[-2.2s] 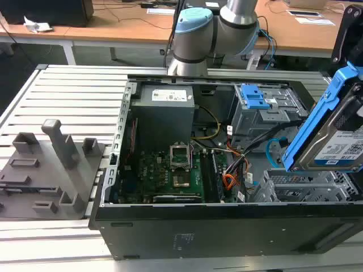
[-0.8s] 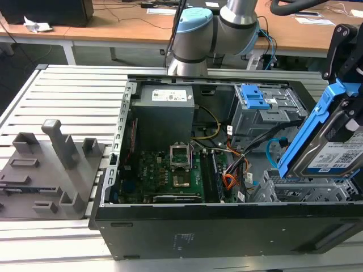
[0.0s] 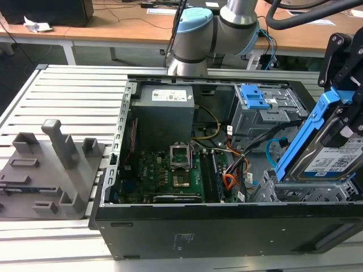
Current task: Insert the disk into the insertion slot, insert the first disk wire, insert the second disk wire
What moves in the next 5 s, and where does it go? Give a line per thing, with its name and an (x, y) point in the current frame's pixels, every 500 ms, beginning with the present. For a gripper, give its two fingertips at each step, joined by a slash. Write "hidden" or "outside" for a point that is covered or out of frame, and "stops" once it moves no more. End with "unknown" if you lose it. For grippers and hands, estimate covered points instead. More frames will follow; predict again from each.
hard disk in blue caddy: (338, 141) (336, 143) (334, 146) (335, 143) (334, 142) (328, 143) (326, 145) (323, 147) (319, 149) (315, 153) (312, 157)
gripper: (319, 126)/(330, 142) (318, 129)/(328, 144) (315, 132)/(325, 148) (317, 130)/(327, 145) (315, 129)/(325, 143) (312, 129)/(321, 143) (308, 132)/(317, 146) (306, 134)/(314, 149) (300, 136)/(308, 150) (297, 141)/(305, 155) (293, 147)/(301, 161)

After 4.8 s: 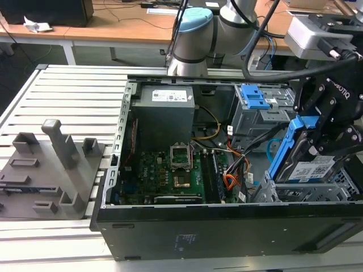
hard disk in blue caddy: (313, 156) (311, 158) (308, 162) (304, 170) (300, 179) (296, 187) (292, 194) stops
gripper: (295, 144)/(303, 158) (293, 148)/(300, 162) (293, 148)/(300, 162) (292, 146)/(301, 164) (292, 147)/(300, 162) (296, 155)/(296, 155) (296, 155)/(296, 155) (296, 155)/(296, 155) (301, 154)/(301, 154) (298, 159)/(298, 160) (296, 162)/(296, 163)

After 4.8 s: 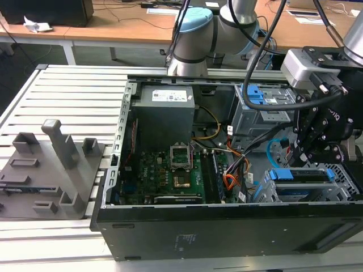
gripper: (296, 162)/(296, 162) (296, 162)/(296, 163) (296, 162)/(296, 163) (297, 162)/(297, 162) (306, 158)/(306, 158) (306, 146)/(306, 147) (306, 146)/(306, 147) (308, 144)/(308, 144) (308, 143)/(308, 144) (306, 140)/(311, 148) (302, 133)/(308, 144)

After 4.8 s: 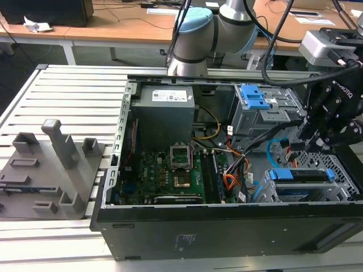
black connector with red and orange wires: (294, 151) (294, 151) (294, 151) (294, 151) (294, 151) (294, 151) (294, 151) (294, 151) (295, 152) (296, 155) (300, 157)
gripper: (304, 137)/(311, 149) (298, 126)/(304, 137) (295, 127)/(301, 138) (296, 130)/(302, 140) (295, 134)/(300, 144) (294, 137)/(300, 147) (294, 138)/(300, 148) (296, 142)/(298, 145) (297, 143)/(298, 145) (300, 148)/(301, 151) (305, 152)/(306, 155)

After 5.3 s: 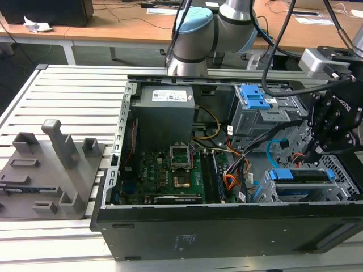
black connector with red and orange wires: (303, 158) (305, 161) (306, 162) stops
gripper: (310, 153)/(312, 156) (312, 156)/(313, 159) (316, 165)/(318, 168) (315, 163)/(317, 166) (314, 164)/(316, 167) (314, 164)/(316, 167) (315, 163)/(317, 166) (314, 164)/(316, 167) (313, 162)/(314, 165) (314, 164)/(316, 167) (313, 166)/(315, 169)

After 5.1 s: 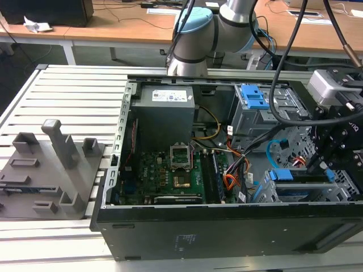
gripper: (313, 167)/(315, 170) (313, 167)/(315, 171) (314, 168)/(315, 171) (315, 163)/(320, 169) (325, 153)/(326, 154) (329, 149)/(329, 149) (321, 149)/(322, 149) (314, 149)/(314, 149) (309, 149)/(309, 150) stops

